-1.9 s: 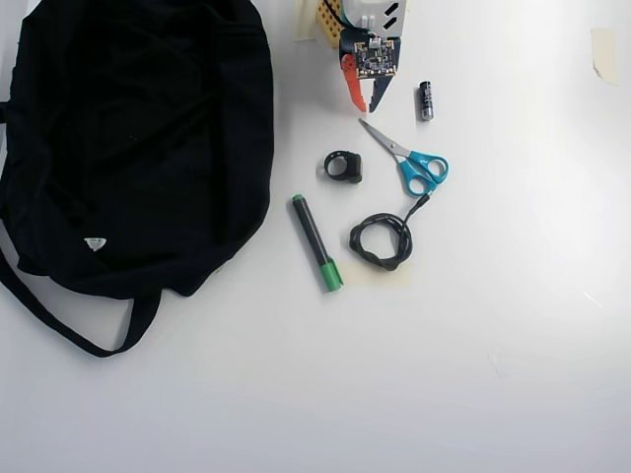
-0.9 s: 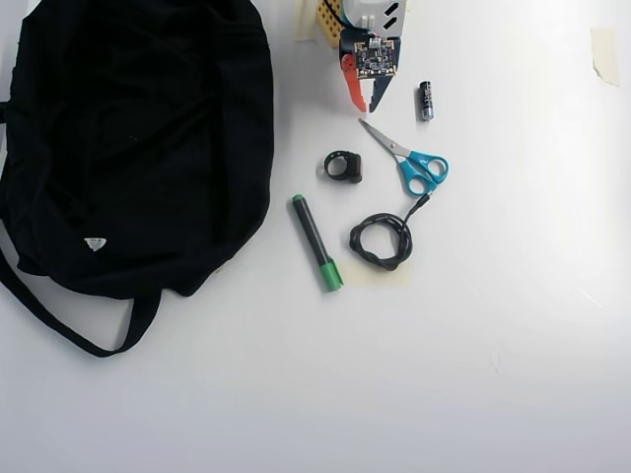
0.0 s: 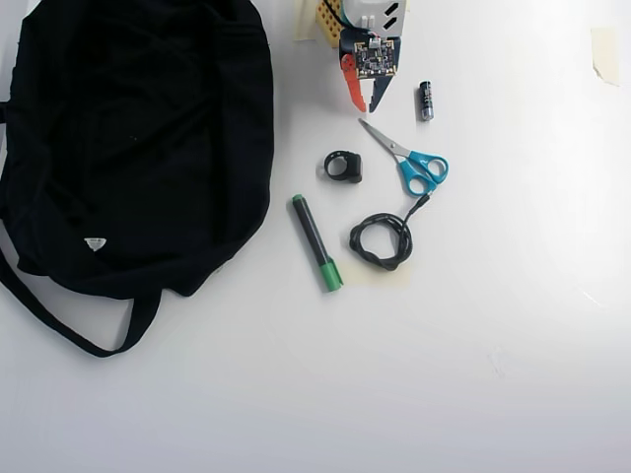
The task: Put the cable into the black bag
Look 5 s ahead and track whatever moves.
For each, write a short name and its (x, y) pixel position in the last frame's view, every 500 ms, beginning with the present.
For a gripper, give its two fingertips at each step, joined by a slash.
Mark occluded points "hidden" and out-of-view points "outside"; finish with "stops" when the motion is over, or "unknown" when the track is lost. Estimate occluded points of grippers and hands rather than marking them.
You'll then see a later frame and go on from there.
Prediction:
gripper: (371, 109)/(370, 109) (371, 109)/(370, 109) (371, 109)/(371, 109) (371, 109)/(371, 109) (374, 122)/(374, 122) (391, 133)/(391, 133) (412, 176)/(411, 176) (410, 229)/(410, 229) (406, 246)/(406, 246) (408, 247)/(408, 247) (404, 254)/(404, 254)

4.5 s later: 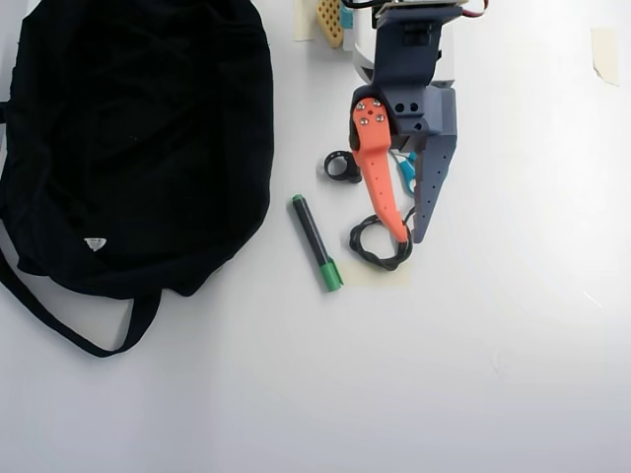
gripper: (408, 247)/(408, 247) (404, 254)/(404, 254) (402, 256)/(402, 256) (385, 221)/(385, 221) (381, 181)/(381, 181) (385, 170)/(385, 171) (384, 169)/(384, 169) (385, 172)/(372, 178) (389, 198)/(368, 207) (388, 217)/(360, 225) (386, 225)/(359, 231)

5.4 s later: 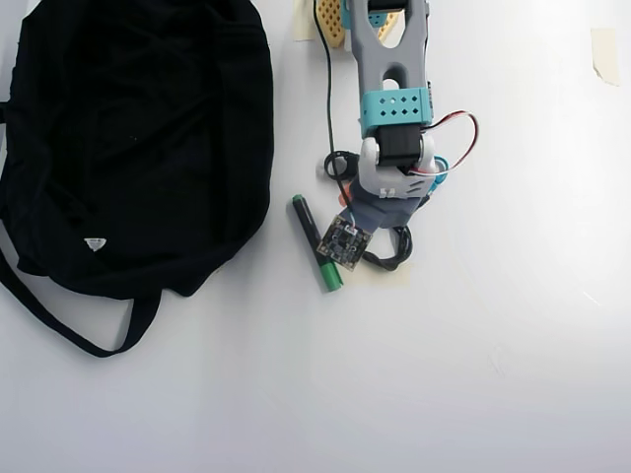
coiled black cable: (385, 237) (385, 237) (385, 237) (385, 237) (398, 240) (405, 237) (414, 224) (422, 208) (425, 179) (408, 137) (338, 116)
gripper: (385, 227)/(358, 234) (400, 231)/(374, 239) (395, 229)/(370, 237) (388, 235)/(364, 242) (387, 236)/(382, 238) (387, 236)/(387, 236) (391, 235)/(391, 235) (395, 212)/(395, 212) (392, 192)/(392, 192) (376, 146)/(376, 146) (338, 129)/(338, 129)

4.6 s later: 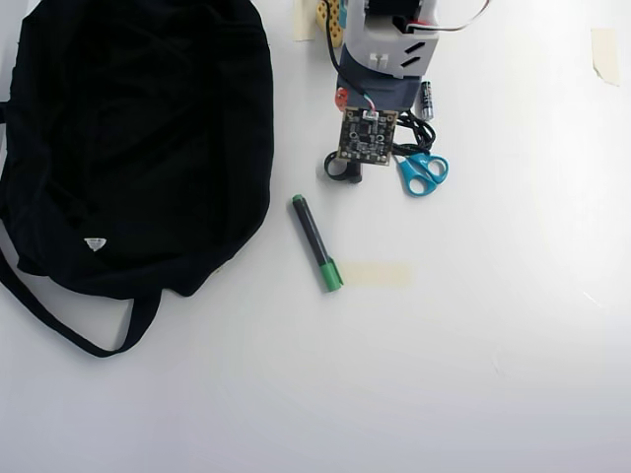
coiled black cable: (405, 129) (321, 112) (236, 96) (172, 97) (166, 94) stops
gripper: (373, 138)/(373, 139) (325, 127)/(324, 127) (235, 109)/(234, 109) (153, 86)/(153, 86) (143, 75)/(129, 59) (253, 91)/(230, 81) (362, 114)/(361, 114) (372, 110)/(372, 110) (369, 119)/(368, 119) (365, 117)/(365, 117) (365, 111)/(365, 111)

